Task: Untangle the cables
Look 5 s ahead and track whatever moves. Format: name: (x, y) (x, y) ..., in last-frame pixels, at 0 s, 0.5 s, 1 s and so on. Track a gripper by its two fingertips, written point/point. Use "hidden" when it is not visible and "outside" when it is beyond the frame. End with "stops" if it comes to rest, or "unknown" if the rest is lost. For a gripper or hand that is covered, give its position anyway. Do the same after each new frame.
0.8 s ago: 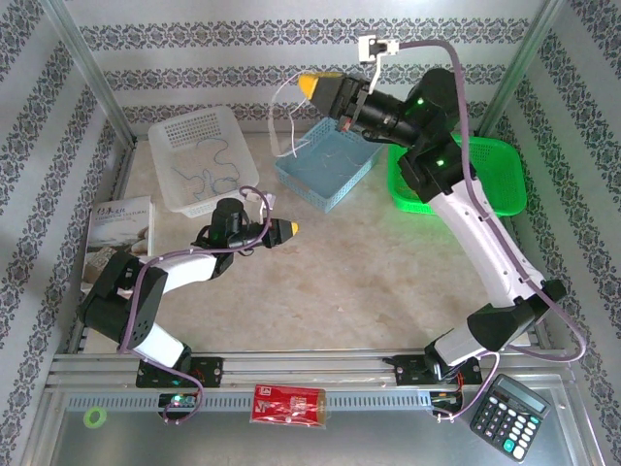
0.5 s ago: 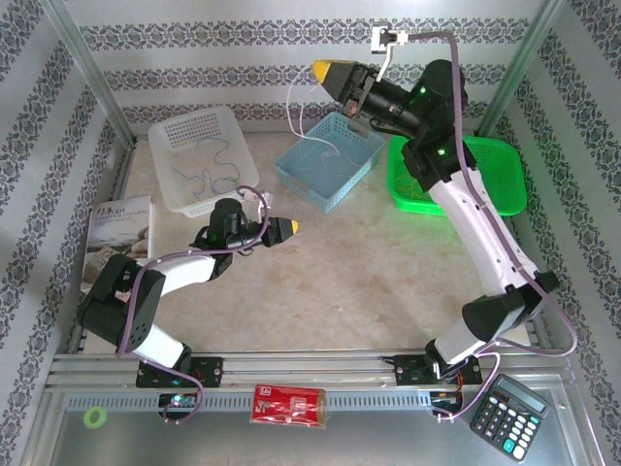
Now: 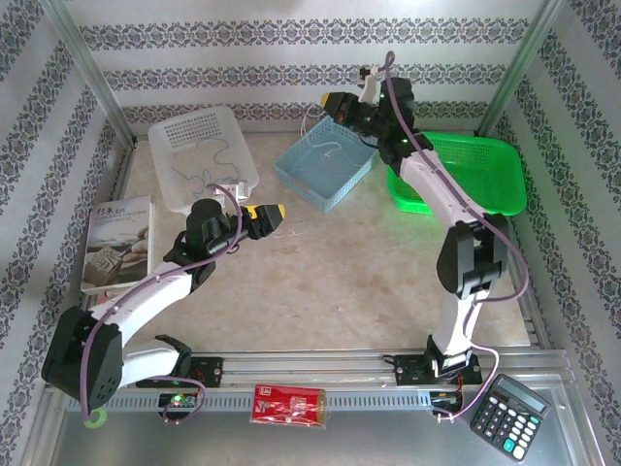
long white cable: (315, 135) (321, 160) (323, 161) stops
short white cable: (287, 230) (287, 230) (287, 230) (287, 230) (287, 230) (287, 230) (288, 230) (288, 229) (297, 218) (308, 205) (319, 193)
robot's left gripper: (268, 208)/(283, 208) (260, 205)/(278, 204) (254, 207)/(276, 206) (248, 226)/(272, 220) (262, 229)/(280, 224) (264, 236)/(279, 231) (270, 235)/(276, 232) (277, 228)/(277, 228) (301, 200)/(301, 200) (312, 192)/(312, 192) (318, 187)/(318, 187)
robot's right gripper: (323, 99)/(323, 100) (316, 130)/(327, 136) (316, 128)/(330, 132) (305, 208)/(320, 208) (325, 216)/(340, 217) (327, 217)/(342, 218) (328, 216)/(343, 216) (326, 216)/(341, 215) (320, 219)/(336, 212) (328, 206)/(342, 195) (316, 207)/(328, 193)

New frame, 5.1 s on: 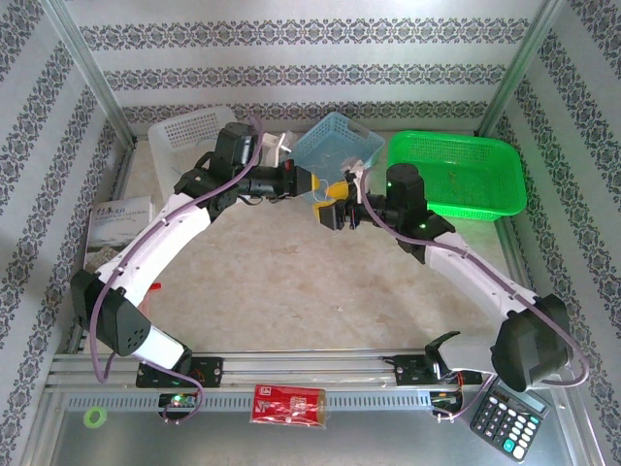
short white cable: (320, 192) (320, 184) (328, 212) (331, 180) (332, 157) (328, 162) (324, 166) stops
robot's left gripper: (319, 186)/(319, 186) (314, 168)/(314, 168) (306, 142)/(306, 142) (291, 168)/(291, 168) (260, 201)/(270, 199) (251, 209)/(268, 206) (249, 209)/(268, 206) (238, 211)/(268, 207) (198, 208)/(235, 203) (173, 218)/(211, 214) (177, 221)/(212, 220)
robot's right gripper: (314, 207)/(325, 193) (320, 200)/(321, 200) (329, 208)/(330, 207) (337, 169)/(337, 169) (335, 124)/(336, 124) (331, 125)/(331, 126) (326, 131)/(340, 135) (331, 151)/(352, 151) (378, 203)/(412, 199) (403, 213)/(440, 215) (407, 222)/(443, 224)

